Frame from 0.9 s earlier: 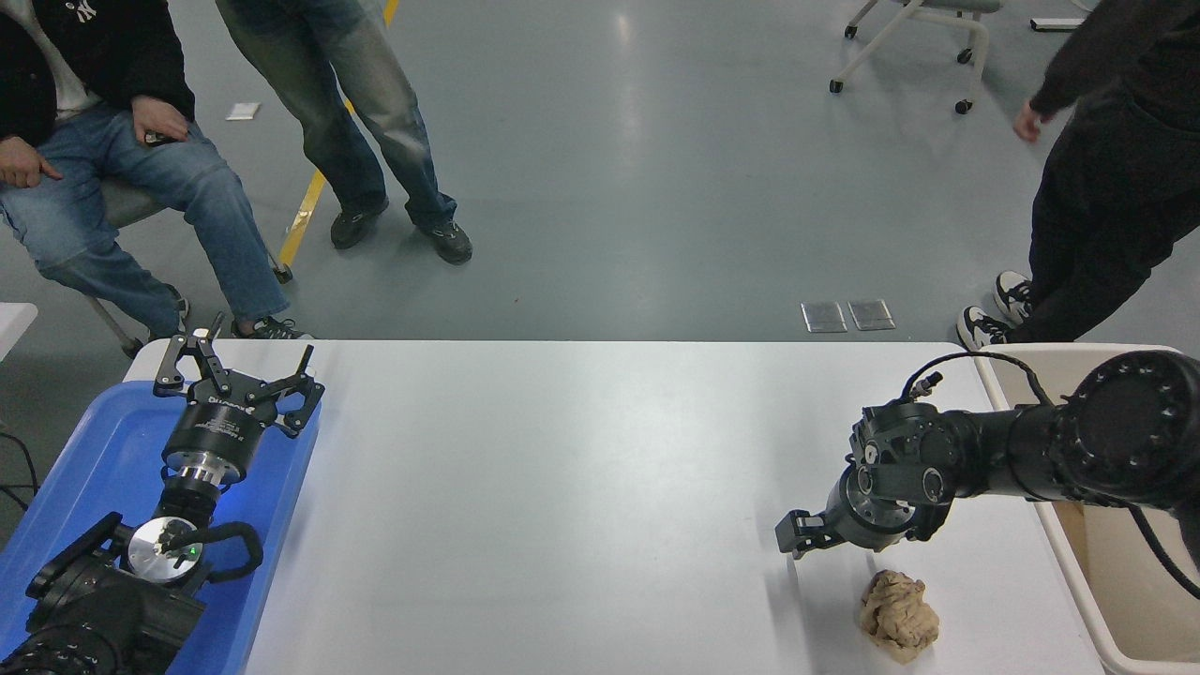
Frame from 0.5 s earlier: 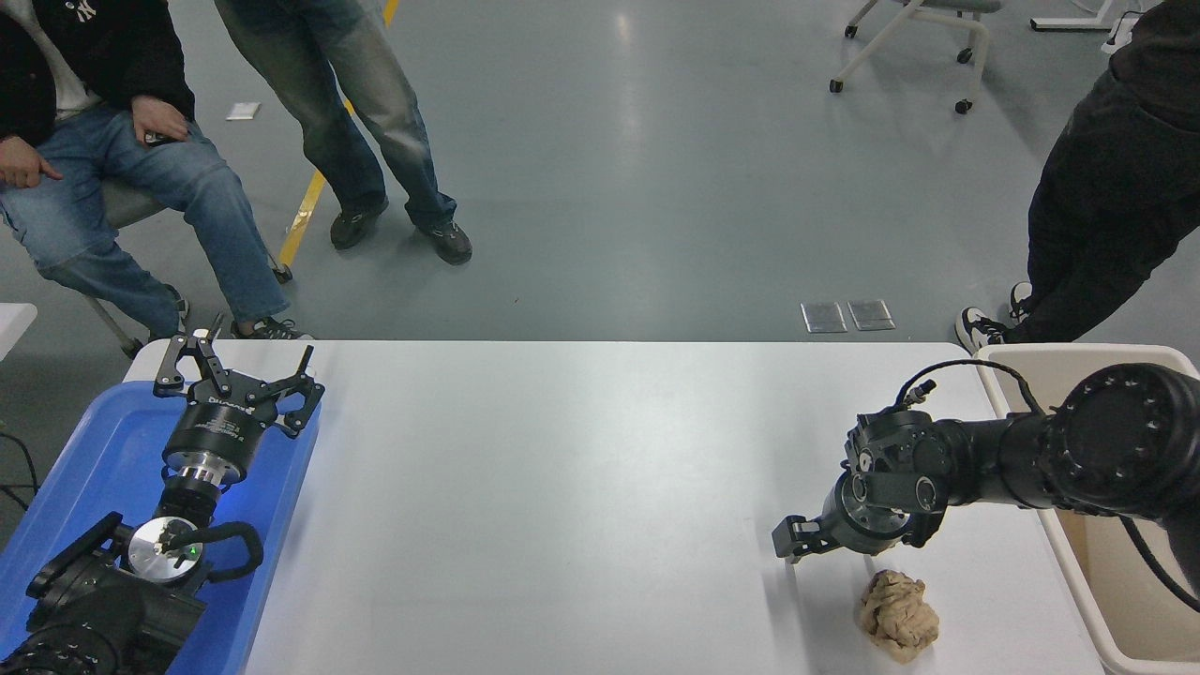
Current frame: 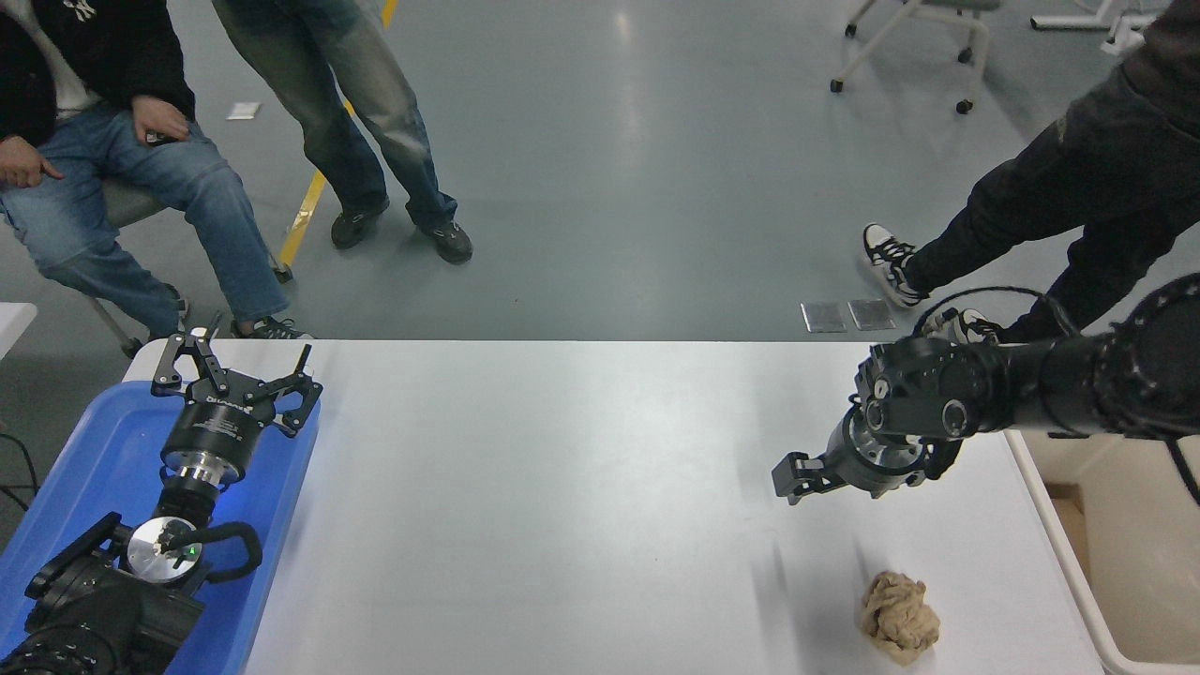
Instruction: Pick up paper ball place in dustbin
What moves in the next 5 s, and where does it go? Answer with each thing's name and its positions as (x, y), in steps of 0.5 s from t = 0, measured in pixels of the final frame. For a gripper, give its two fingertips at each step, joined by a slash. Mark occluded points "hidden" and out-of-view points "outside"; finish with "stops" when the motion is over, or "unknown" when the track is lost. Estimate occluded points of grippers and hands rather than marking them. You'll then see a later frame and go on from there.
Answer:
crumpled brown paper ball: (898, 615) (898, 615) (898, 615) (898, 615) (898, 615) (898, 615) (898, 615) (888, 598) (963, 514) (1067, 376) (1097, 347)
robot's right gripper: (796, 506)/(870, 500) (849, 417)/(941, 416) (926, 421)/(1041, 418) (949, 454)/(1066, 457) (916, 544)/(1008, 550) (878, 597)/(960, 607) (862, 608)/(939, 620) (889, 604)/(889, 604) (976, 519)/(976, 519) (1064, 384)/(1064, 384) (1105, 356)/(1105, 356)

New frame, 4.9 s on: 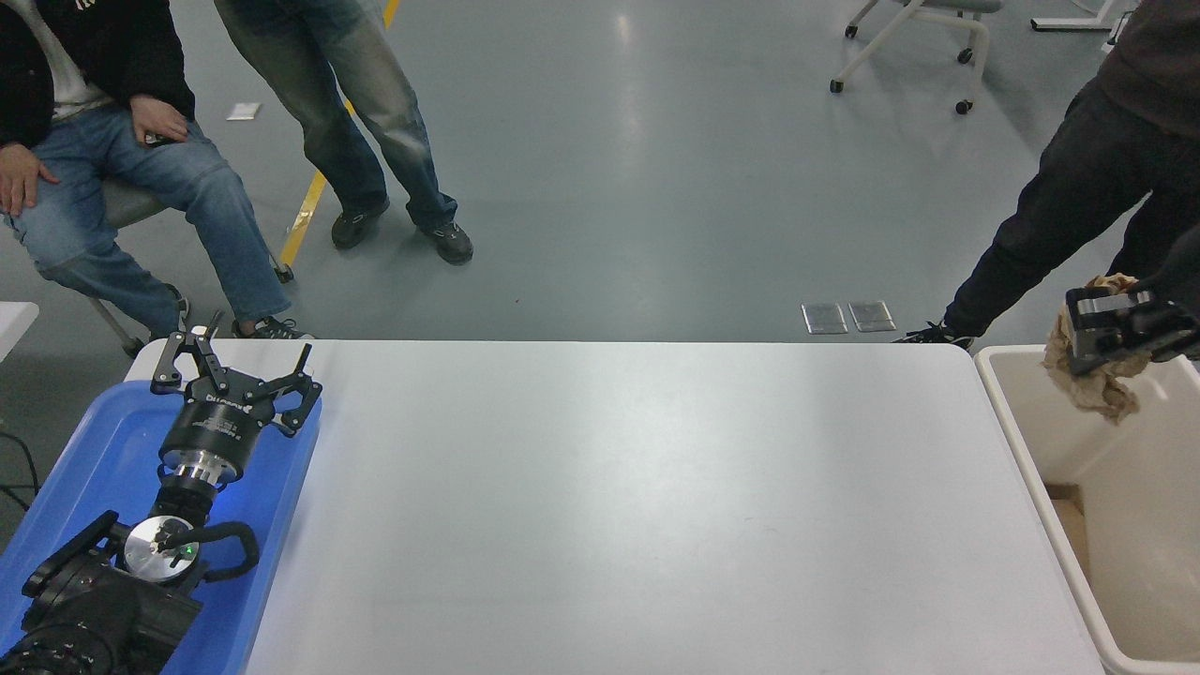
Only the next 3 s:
crumpled brown paper ball: (1097, 347) hidden hidden (1170, 495) (1153, 512) hidden hidden
robot's right gripper: (1090, 359)/(1090, 359) outside outside (1146, 509)/(1165, 517) (1101, 494)/(1188, 533) (1131, 422)/outside (1006, 369)/(1103, 382)

